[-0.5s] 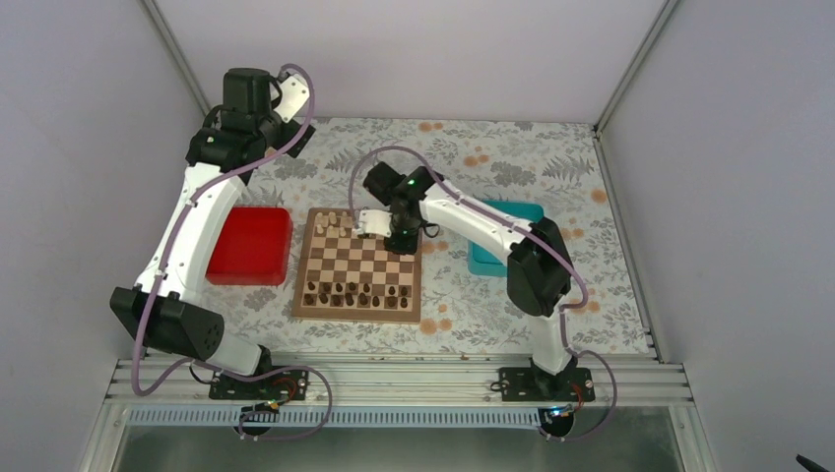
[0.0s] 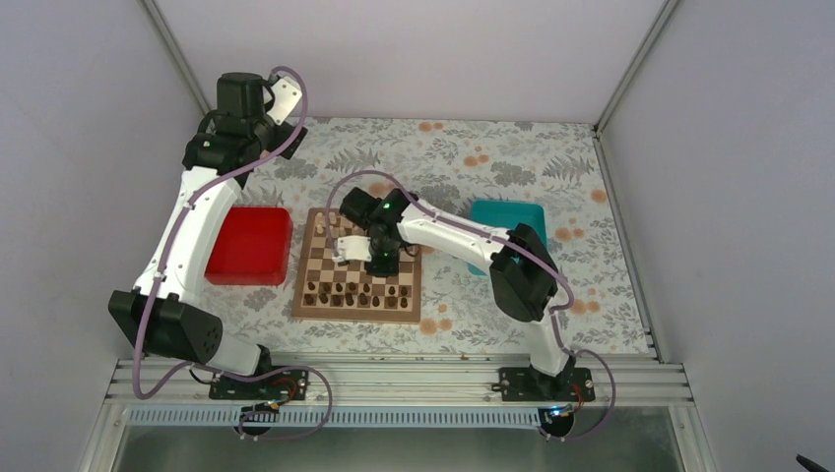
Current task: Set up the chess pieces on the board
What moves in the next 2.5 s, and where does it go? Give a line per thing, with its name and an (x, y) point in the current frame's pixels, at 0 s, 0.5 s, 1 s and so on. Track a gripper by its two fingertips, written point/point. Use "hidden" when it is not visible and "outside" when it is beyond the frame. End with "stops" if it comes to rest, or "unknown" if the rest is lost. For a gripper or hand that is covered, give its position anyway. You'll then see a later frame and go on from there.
robot's right gripper: (376, 274)/(376, 270) (378, 287)/(378, 284) (376, 291)/(376, 287) (377, 292)/(377, 285) (376, 285)/(375, 269) (393, 238)/(401, 195)

